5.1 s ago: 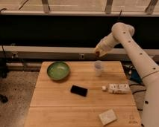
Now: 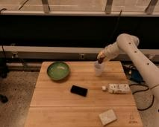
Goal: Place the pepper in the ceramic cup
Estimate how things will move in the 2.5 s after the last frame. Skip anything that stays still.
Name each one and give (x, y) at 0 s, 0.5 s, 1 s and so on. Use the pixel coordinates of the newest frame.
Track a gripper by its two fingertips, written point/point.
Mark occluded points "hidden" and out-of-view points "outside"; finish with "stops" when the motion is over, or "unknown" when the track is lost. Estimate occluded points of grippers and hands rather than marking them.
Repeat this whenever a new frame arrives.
dark red pepper: (101, 59) (101, 61) (100, 62) (99, 64) stops
robot's right gripper: (99, 61)/(99, 60) (102, 65)/(96, 61) (104, 67)/(93, 60) (105, 67)/(94, 60) (108, 65)/(97, 58) (112, 59)/(100, 52)

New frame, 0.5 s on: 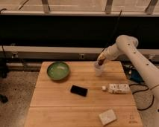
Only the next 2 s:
dark red pepper: (101, 61) (100, 62) (99, 64) stops
robot's right gripper: (102, 65)/(96, 61) (104, 67)/(93, 60) (105, 67)/(94, 60) (108, 65)/(97, 58) (112, 59)/(100, 52)

